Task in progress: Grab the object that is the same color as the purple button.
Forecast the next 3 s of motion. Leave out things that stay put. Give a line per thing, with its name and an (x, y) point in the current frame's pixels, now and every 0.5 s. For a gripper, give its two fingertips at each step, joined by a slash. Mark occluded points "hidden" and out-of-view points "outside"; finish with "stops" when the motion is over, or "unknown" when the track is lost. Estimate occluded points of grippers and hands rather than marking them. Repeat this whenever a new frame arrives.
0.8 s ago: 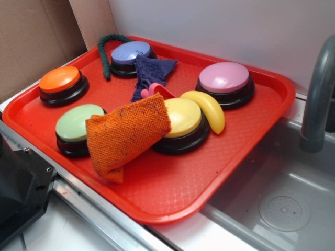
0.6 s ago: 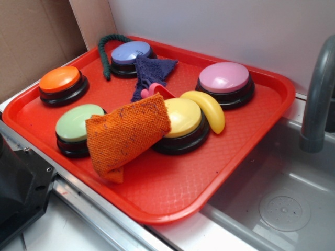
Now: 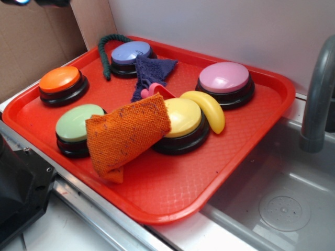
dark purple cloth: (152, 76) (152, 76) (152, 76) (152, 76) (152, 76) (125, 55) (109, 43)
robot's right gripper: (25, 5)/(57, 5) (75, 37)/(114, 32) (116, 69)/(152, 58) (134, 82)/(168, 73) (148, 81)/(171, 74) (144, 71)/(158, 68) (99, 28)/(113, 28)

